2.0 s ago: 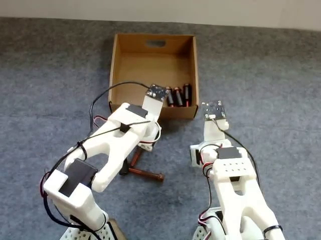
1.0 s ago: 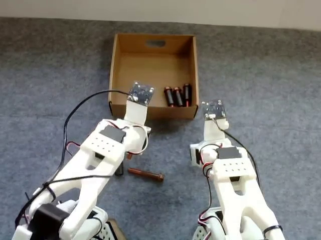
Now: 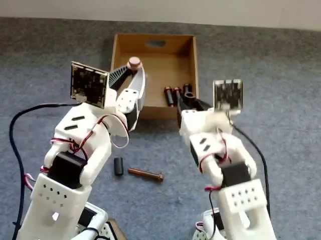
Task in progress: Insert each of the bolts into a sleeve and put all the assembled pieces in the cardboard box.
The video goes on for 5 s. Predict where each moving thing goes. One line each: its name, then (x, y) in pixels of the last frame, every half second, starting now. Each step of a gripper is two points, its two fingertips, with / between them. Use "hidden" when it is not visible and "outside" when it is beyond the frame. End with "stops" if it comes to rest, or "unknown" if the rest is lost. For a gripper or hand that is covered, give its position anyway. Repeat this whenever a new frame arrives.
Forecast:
copper bolt: (135, 71) (155, 65) (170, 72) (170, 73) (177, 80) (183, 84) (184, 82) (180, 78) (173, 74) (176, 77) (175, 77)
black sleeve: (189, 99) (186, 98) (185, 95) (178, 100) hidden hidden hidden hidden (181, 106) stops
left gripper: (130, 67)/(141, 67) (150, 61)/(163, 61) (165, 68)/(178, 69) (165, 69)/(178, 70) (173, 76)/(186, 78) (179, 81)/(192, 83) (179, 78)/(192, 80) (175, 74)/(189, 76) (168, 70)/(182, 71) (171, 73)/(185, 75) (171, 73)/(184, 75)
right gripper: (182, 98)/(195, 99) (179, 97)/(192, 98) (178, 95)/(192, 94) (172, 100)/(184, 97) (175, 105)/(187, 101) stops

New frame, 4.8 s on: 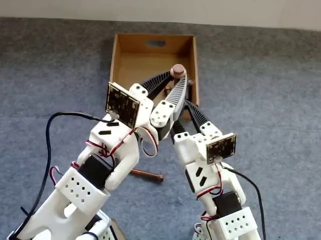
copper bolt: (177, 78) (173, 76) (183, 83) (183, 83) (182, 84) (181, 90) (178, 99) (177, 105) (176, 109) (173, 102) (169, 87)
black sleeve: (181, 106) (181, 106) hidden hidden hidden hidden hidden (178, 110) (177, 112) (173, 103) (168, 86)
left gripper: (173, 74)/(186, 76) (168, 72)/(181, 74) (179, 79)/(192, 80) (179, 79)/(191, 81) (178, 80)/(191, 82) (176, 86)/(189, 89) (173, 93)/(186, 97) (163, 97)/(178, 103) (133, 93)/(148, 97) (112, 97)/(127, 98) (105, 108)/(119, 109)
right gripper: (175, 106)/(187, 101) (175, 106)/(187, 101) (175, 106)/(187, 101) (175, 106)/(187, 101) (175, 106)/(187, 101) (174, 107)/(187, 102) (173, 108)/(186, 103) (172, 110)/(185, 105) (171, 112)/(184, 107) (167, 103)/(180, 99) (163, 87)/(175, 84)

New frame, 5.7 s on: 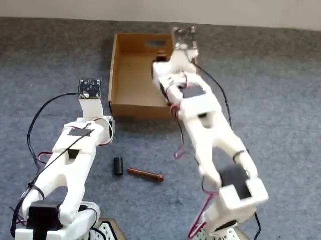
copper bolt: (162, 66) (153, 76) (150, 84) (153, 89) (156, 94) (157, 94) hidden hidden (160, 94) stops
black sleeve: (161, 62) (152, 73) (149, 80) (151, 83) hidden hidden hidden hidden (160, 91) stops
left gripper: (94, 125)/(108, 125) (94, 125)/(108, 125) (94, 125)/(108, 125) (94, 125)/(108, 125) (94, 125)/(108, 125) (94, 125)/(108, 125) (93, 125)/(107, 125) (89, 126)/(101, 125) (80, 129)/(91, 126) (64, 135)/(73, 129) (54, 139)/(62, 131)
right gripper: (156, 65)/(167, 64) (148, 76)/(158, 73) (144, 83)/(154, 81) (148, 88)/(158, 87) (151, 93)/(161, 92) (152, 92)/(163, 91) (154, 91)/(168, 90) (163, 93)/(178, 92) (157, 110)/(172, 107) (129, 149)/(141, 142) (112, 172)/(123, 163)

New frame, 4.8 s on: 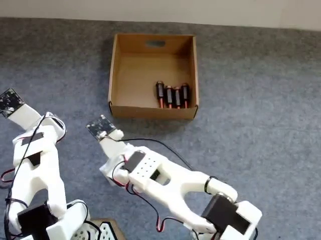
left gripper: (54, 139)/(62, 131) (54, 139)/(62, 131) (54, 139)/(62, 131) (54, 139)/(62, 131) (54, 139)/(62, 131) (54, 139)/(62, 131) (54, 139)/(62, 131) (54, 139)/(62, 131) (60, 137)/(69, 130) (78, 139)/(88, 137) (102, 145)/(112, 148)
right gripper: (112, 173)/(123, 163) (114, 171)/(122, 164) (119, 163)/(127, 157) (169, 150)/(178, 148) (197, 153)/(206, 152) (199, 160)/(208, 159) (199, 162)/(208, 160) (200, 162)/(209, 160) (204, 150)/(214, 148) (205, 143)/(216, 142) (203, 145)/(215, 144)

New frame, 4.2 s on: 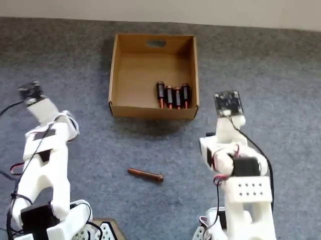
black sleeve: (211, 140) (210, 142) (208, 144) stops
copper bolt: (146, 175) (146, 175) (146, 175) (146, 175) (146, 175) (146, 176) (146, 177) (146, 177) (146, 177) (146, 180) (140, 177)
left gripper: (63, 136)/(73, 130) (88, 141)/(97, 141) (112, 147)/(121, 153) (130, 156)/(138, 167) (135, 163)/(142, 175) (136, 164)/(141, 176) (136, 164)/(142, 177) (136, 164)/(143, 179) (137, 166)/(142, 181) (139, 173)/(141, 184) (133, 171)/(136, 182)
right gripper: (206, 142)/(217, 140) (204, 144)/(216, 143) (203, 145)/(214, 145) stops

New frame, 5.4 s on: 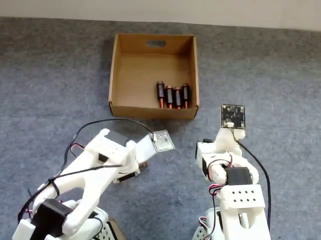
copper bolt: (131, 170) (131, 169) (131, 169) hidden hidden (135, 166) hidden hidden (132, 163) (133, 162) hidden
left gripper: (125, 164)/(130, 176) (126, 164)/(131, 175) (127, 163)/(132, 174) (130, 161)/(136, 172) (133, 158)/(140, 169) (136, 155)/(144, 166) (139, 157)/(147, 167) (131, 152)/(141, 162) (135, 153)/(143, 160) (134, 150)/(140, 155) (130, 145)/(136, 149)

